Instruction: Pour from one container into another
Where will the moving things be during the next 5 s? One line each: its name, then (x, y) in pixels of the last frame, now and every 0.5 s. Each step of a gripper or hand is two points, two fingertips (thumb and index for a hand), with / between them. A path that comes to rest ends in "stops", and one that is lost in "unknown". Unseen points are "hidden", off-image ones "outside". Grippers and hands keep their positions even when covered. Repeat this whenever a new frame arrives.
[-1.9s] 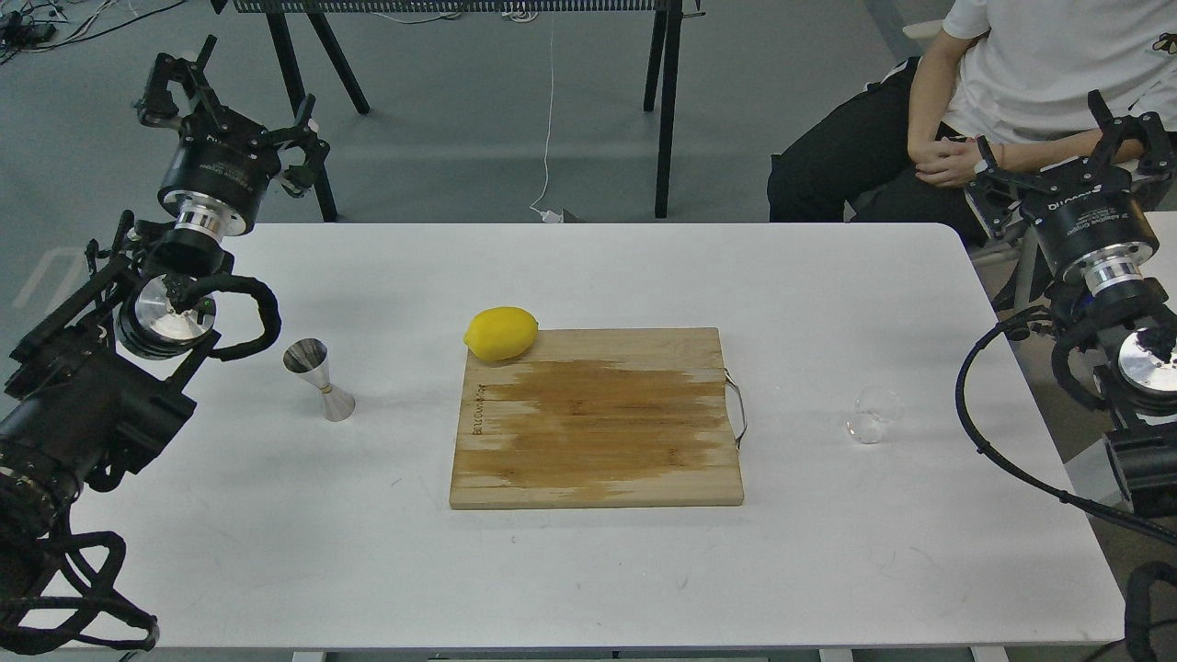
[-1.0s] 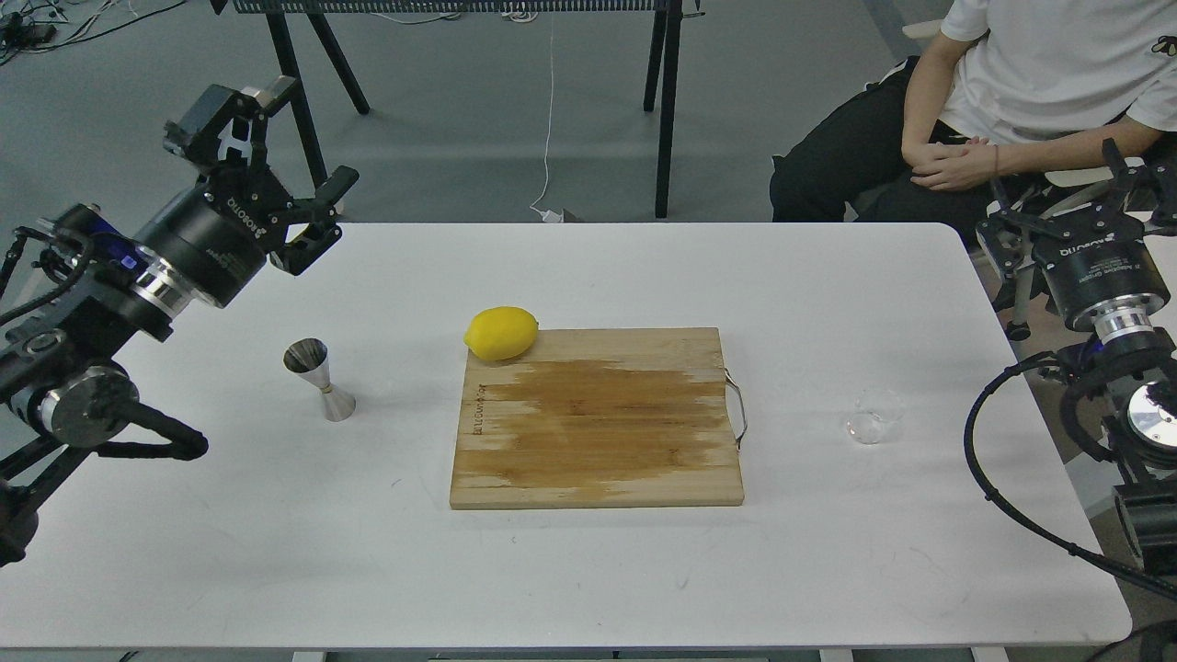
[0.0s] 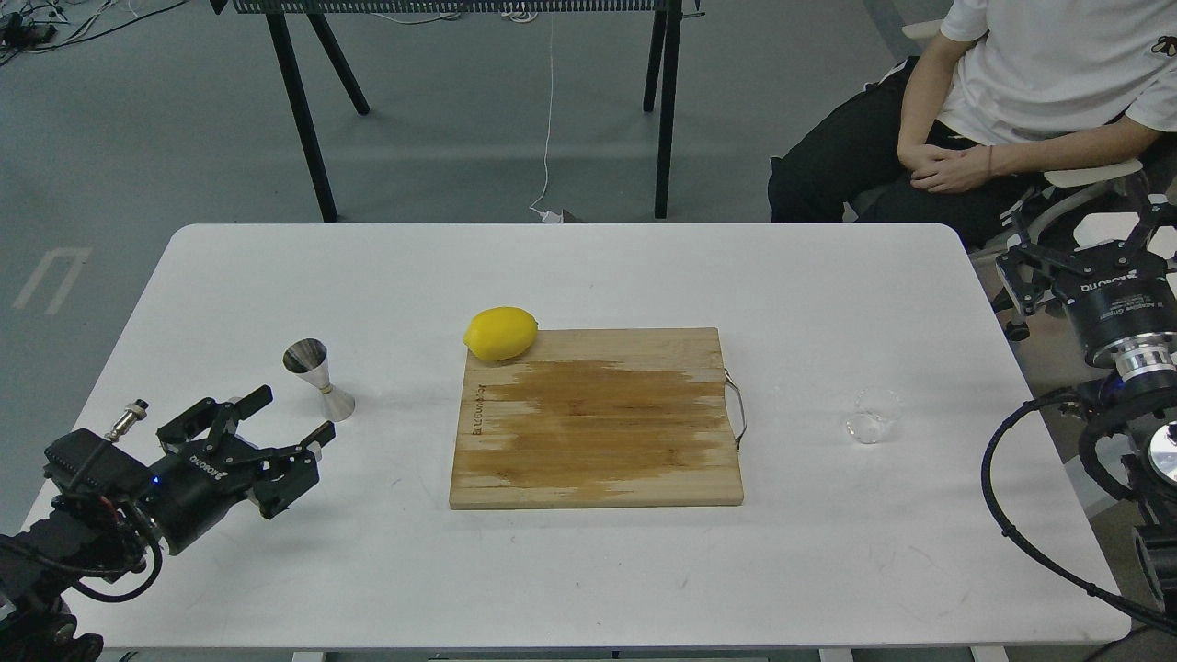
steel jigger: (320, 379) (320, 379) (320, 379) (327, 367) (358, 306) (489, 260) (577, 338) (601, 375) (605, 380) (604, 386) (602, 392)
human hand on the right: (929, 151)/(910, 173) (929, 151)/(910, 173) (929, 151)/(910, 173) (948, 122)/(928, 137) (1074, 5)/(1061, 0) outside outside outside outside outside outside
robot's left gripper: (329, 429)/(274, 398) (338, 402)/(286, 381) (356, 385)/(315, 371) (342, 377)/(337, 375) (365, 296)/(360, 294) (503, 253)/(500, 250) (608, 352)/(606, 350) (613, 384)/(610, 381) (618, 389)/(608, 382) (623, 400)/(603, 386) (641, 403)/(604, 378)
robot's right gripper: (1133, 178)/(1025, 209) (1133, 189)/(1027, 218) (1140, 197)/(1033, 225) (1147, 199)/(1039, 227) (1153, 200)/(1044, 228) (1172, 208)/(1061, 236) outside/(1070, 244) outside/(1073, 247) stops

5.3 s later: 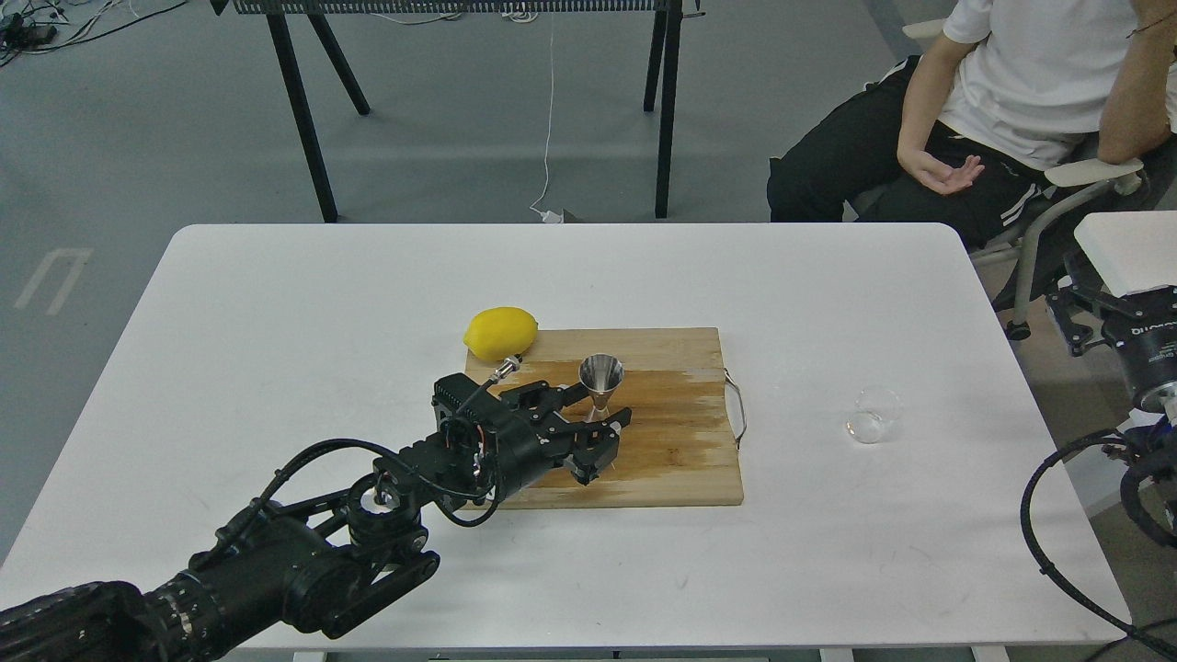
small clear glass cup: (872, 416) (872, 416) (872, 416) (872, 416) (872, 416) (872, 416) (875, 416) (873, 403) (851, 356) (828, 308) (706, 297)
robot's left gripper: (631, 417)/(594, 390) (559, 403)/(520, 368) (400, 161)/(364, 186) (226, 79)/(285, 149) (207, 100)/(290, 151) (209, 106)/(291, 157) (215, 107)/(297, 157) (213, 103)/(295, 154) (190, 98)/(274, 150) (178, 97)/(263, 149) (174, 97)/(259, 149)
robot's right gripper: outside/(1079, 250) outside/(1108, 245) outside/(1126, 293) (1101, 402)/(1003, 424) (995, 437)/(912, 447) (948, 426)/(873, 436) (922, 412)/(854, 420) (892, 400)/(862, 404) (872, 360)/(844, 368) (826, 282)/(800, 305) (701, 270)/(684, 299)

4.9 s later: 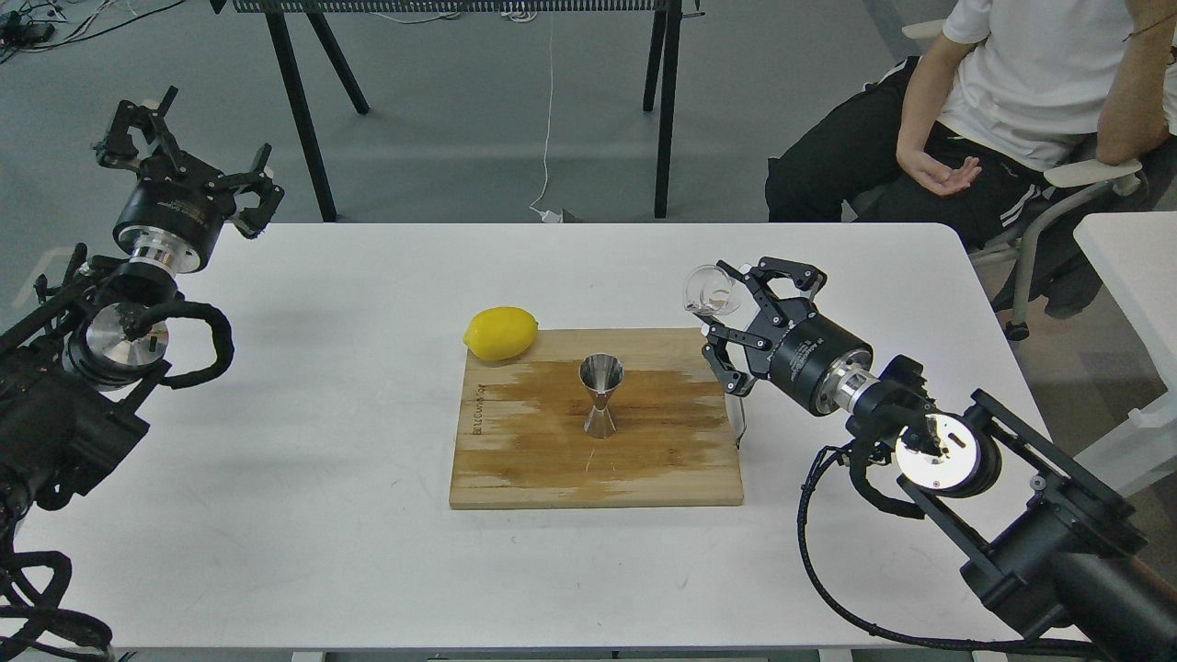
small clear glass cup: (713, 294) (671, 309) (654, 312) (646, 326) (638, 338) (633, 324) (617, 318) (613, 313) (628, 308) (683, 297) (738, 287)
robot's left gripper: (174, 96)/(260, 149) (169, 96)/(255, 149) (163, 97)/(249, 149) (163, 97)/(249, 150) (163, 99)/(250, 151) (162, 98)/(248, 151) (162, 98)/(249, 151) (162, 98)/(249, 151) (161, 98)/(248, 151) (157, 98)/(244, 151) (137, 100)/(225, 153)
robot's right gripper: (718, 267)/(700, 295) (670, 280)/(660, 310) (651, 283)/(646, 314) (642, 291)/(641, 320) (634, 304)/(638, 330) (621, 299)/(628, 325) (608, 291)/(618, 315) (603, 294)/(615, 313) (604, 291)/(619, 305) (602, 285)/(617, 298) (700, 248)/(694, 277)

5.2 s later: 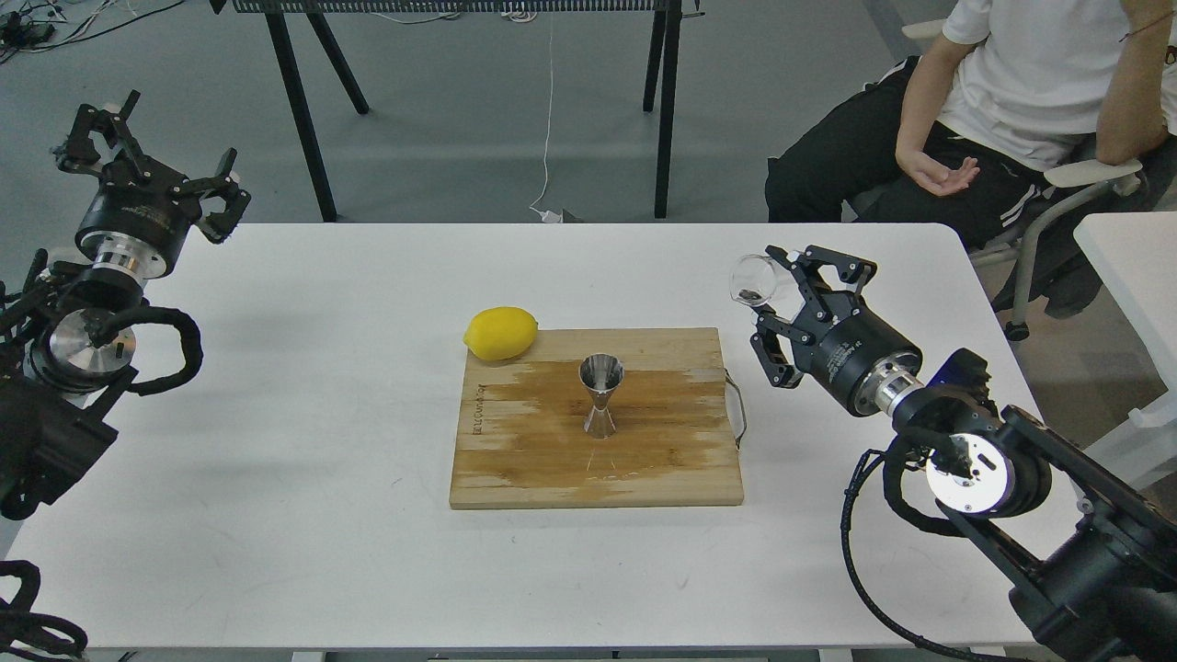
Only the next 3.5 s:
small clear glass cup: (761, 283) (863, 363) (887, 394) (879, 390) (865, 383) (846, 379) stops
robot's left gripper: (136, 100)/(225, 153) (137, 103)/(226, 155) (148, 106)/(235, 158) (151, 106)/(238, 159) (161, 109)/(246, 161) (156, 107)/(242, 160) (152, 106)/(239, 158) (142, 96)/(230, 148)
robot's right gripper: (767, 251)/(749, 280) (891, 345)/(862, 356) (899, 387)/(860, 396) (897, 375)/(848, 387) (871, 361)/(834, 371) (873, 363)/(820, 378) (887, 345)/(820, 364) (998, 139)/(908, 169)

